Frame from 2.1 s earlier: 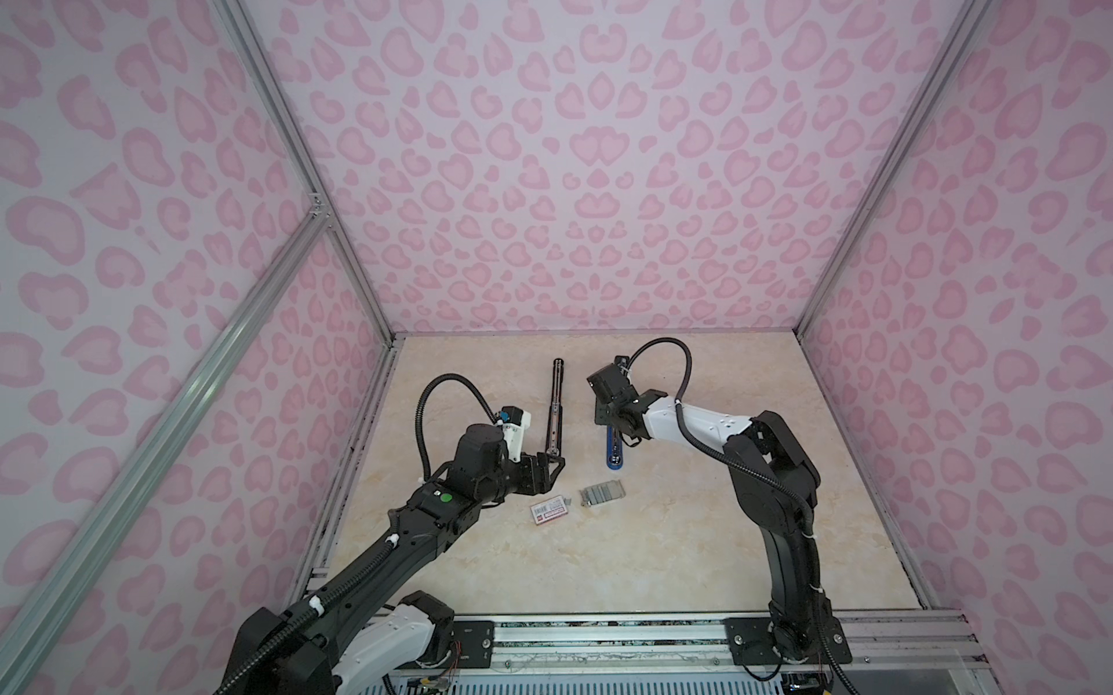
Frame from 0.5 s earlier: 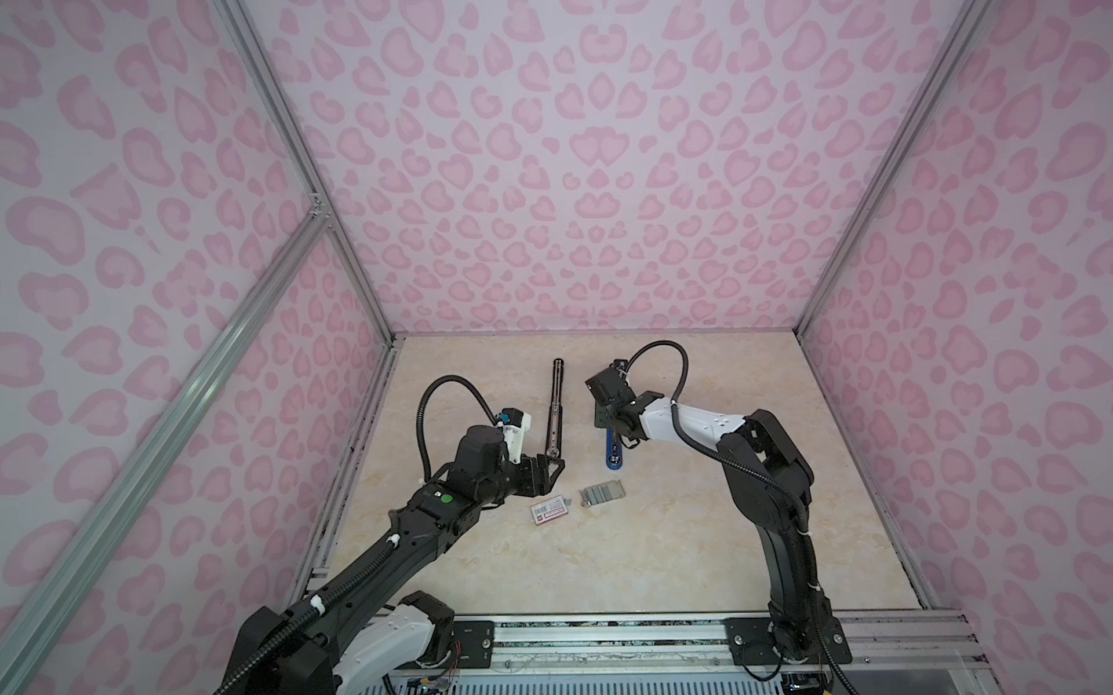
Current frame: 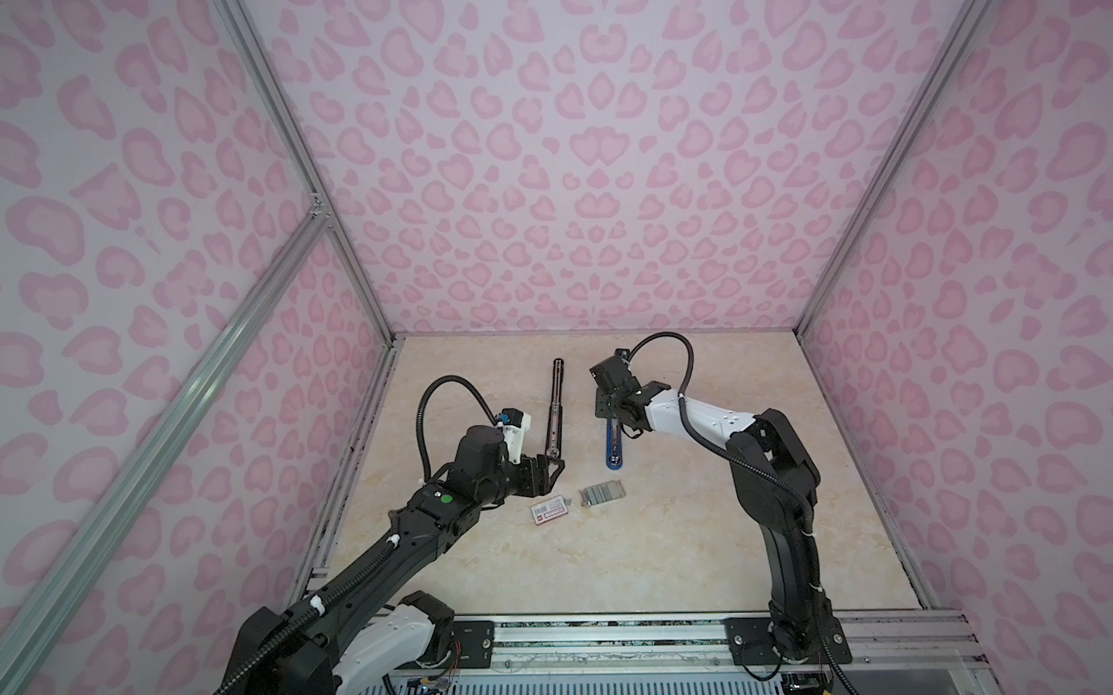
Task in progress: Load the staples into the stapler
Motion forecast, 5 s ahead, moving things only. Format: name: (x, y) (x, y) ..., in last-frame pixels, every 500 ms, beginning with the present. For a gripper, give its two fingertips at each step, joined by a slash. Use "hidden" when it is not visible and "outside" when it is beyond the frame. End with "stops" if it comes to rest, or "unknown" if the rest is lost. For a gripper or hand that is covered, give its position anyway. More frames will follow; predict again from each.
robot's right gripper: (607, 399)/(620, 400) (598, 403)/(612, 403) (601, 411)/(613, 411) (602, 419)/(614, 419) (601, 425)/(616, 424) (599, 411)/(614, 410) (600, 419)/(613, 418) (601, 431)/(613, 430) (606, 439)/(615, 439) stops

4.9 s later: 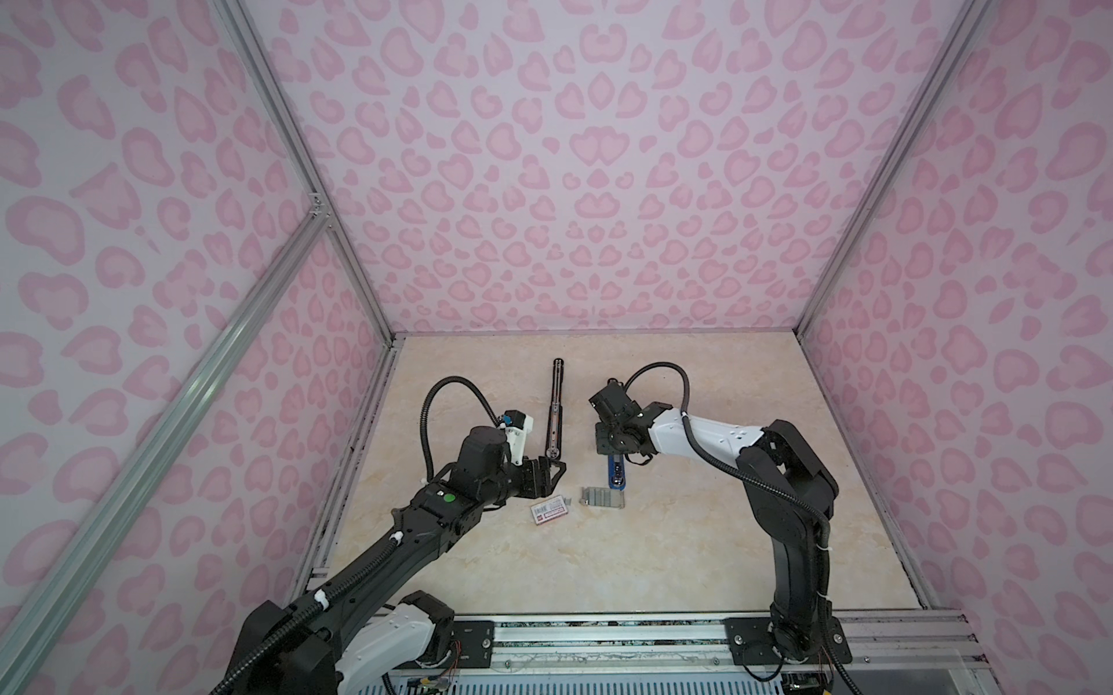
blue stapler: (616, 434) (616, 434) (616, 434) (616, 434) (616, 434) (619, 436) (641, 446) (651, 456) stops
robot's left gripper: (539, 466)/(565, 467) (540, 466)/(565, 468) (539, 467)/(566, 469) (564, 452)/(592, 452) (594, 415)/(621, 414) (614, 407)/(640, 406) (656, 422)/(681, 424) (663, 442)/(687, 450) (675, 431)/(698, 445) (680, 441)/(692, 451) (681, 439)/(688, 445)
robot's right gripper: (606, 441)/(616, 440) (606, 454)/(614, 453) (604, 458)/(617, 457) (647, 450)/(669, 451) (672, 472)/(693, 477) (685, 470)/(705, 476) (695, 475)/(715, 482) (716, 472)/(737, 484) (732, 459)/(749, 473) (721, 454)/(734, 467) (711, 440)/(723, 455)

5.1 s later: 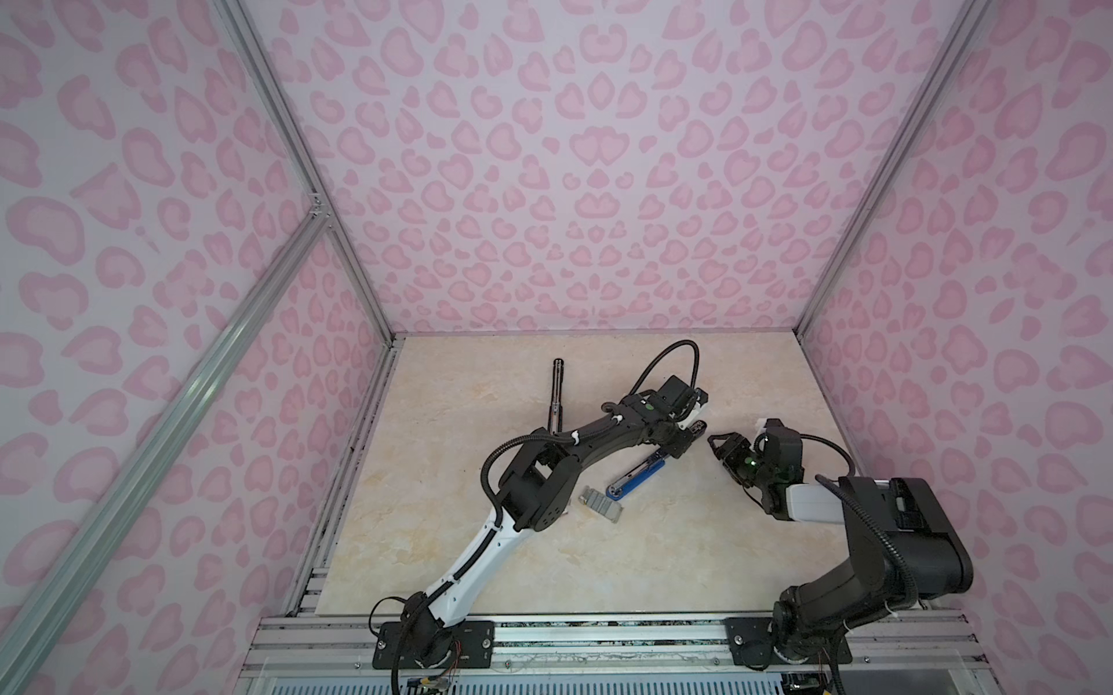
robot's left gripper: (680, 439)/(688, 445) (683, 438)/(691, 445) (685, 439)/(696, 449) (661, 437)/(677, 451) (594, 472)/(612, 485) (606, 476)/(621, 488) (609, 481)/(620, 489) (613, 483)/(618, 488) (615, 480)/(620, 484) stops
robot's right gripper: (710, 438)/(722, 453) (704, 425)/(711, 438) (701, 420)/(703, 428) (703, 420)/(705, 426) (704, 422)/(706, 428) (703, 422)/(705, 428) (702, 421)/(703, 427) (702, 420)/(704, 425) (694, 403)/(699, 408) (679, 403)/(687, 405) (662, 407)/(672, 407)

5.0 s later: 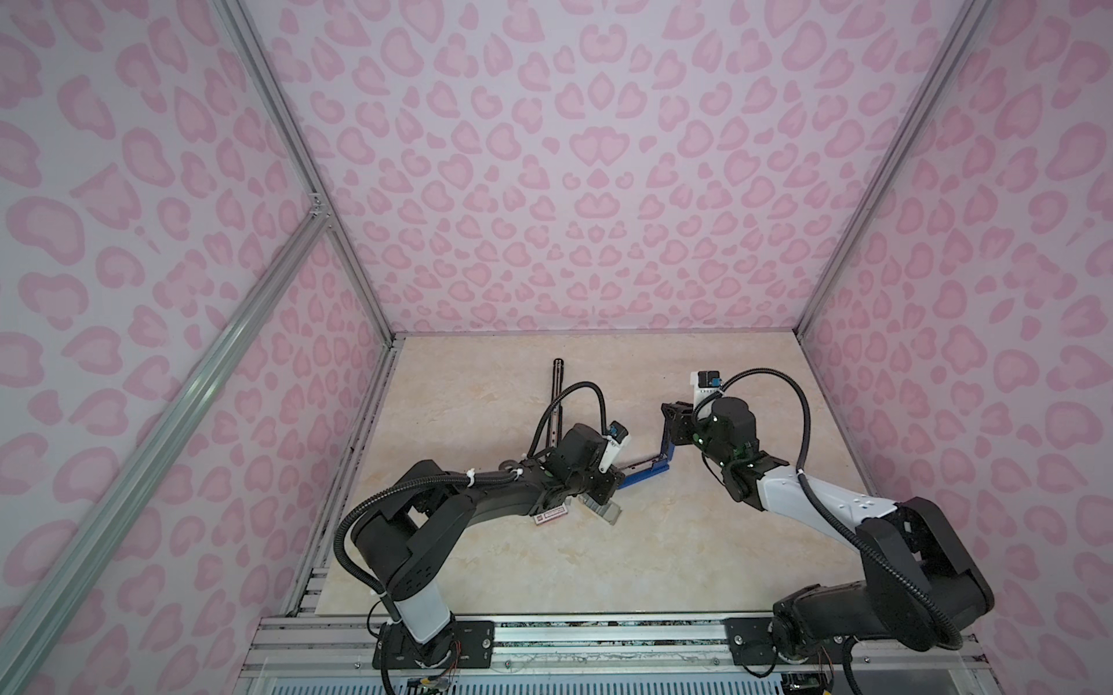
blue stapler: (647, 459) (643, 460) (640, 462) (636, 462) (634, 463) (631, 456) (628, 438) (629, 437) (630, 436) stops
robot's left gripper: (618, 472)/(623, 477) (617, 473)/(623, 478) (616, 472)/(622, 477) (617, 470)/(623, 474) (621, 460)/(627, 465) (618, 460)/(624, 465) (614, 446)/(621, 451) (602, 442)/(622, 454) (612, 423)/(634, 434) (614, 440)/(623, 445) (617, 439)/(627, 444)
robot's right gripper: (662, 407)/(672, 407) (646, 414)/(657, 411) (637, 421)/(649, 417) (631, 427)/(643, 422) (614, 443)/(627, 435) (620, 453)/(637, 446) (661, 464)/(679, 461) (666, 461)/(685, 459) (667, 467)/(685, 465) stops

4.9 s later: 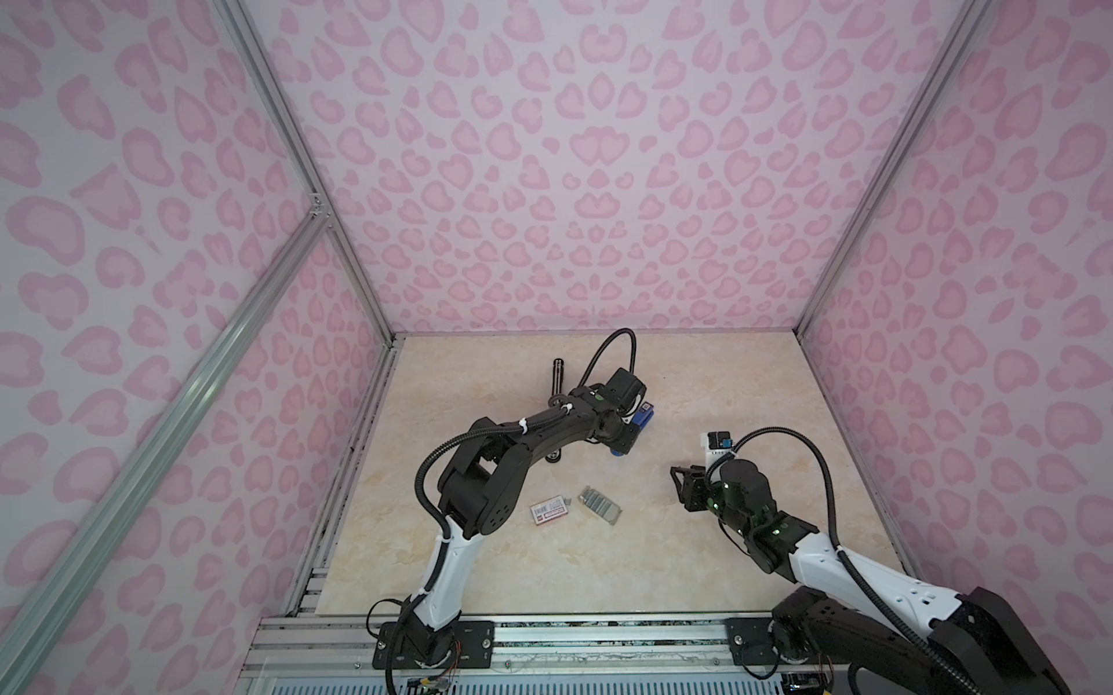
black stapler: (555, 410) (555, 410) (555, 410) (555, 410) (556, 410) (567, 413) (584, 418) (591, 420) stops
robot's left gripper: (617, 439)/(626, 445) (621, 429)/(631, 433) (617, 428)/(634, 434) (565, 435)/(587, 441) (543, 439)/(562, 441) (559, 440)/(566, 441) (583, 451)/(595, 452) (575, 461)/(587, 462) (599, 498)/(607, 500) (605, 507)/(613, 510) (604, 507)/(612, 510)
robot's right gripper: (672, 470)/(691, 469) (675, 468)/(693, 468) (676, 470)/(694, 469) (659, 472)/(676, 470) (646, 473)/(664, 470) (646, 474)/(663, 471) (645, 472)/(662, 469) (644, 471)/(660, 468) (646, 501)/(658, 496) (650, 512)/(663, 507) (655, 510)/(667, 505)

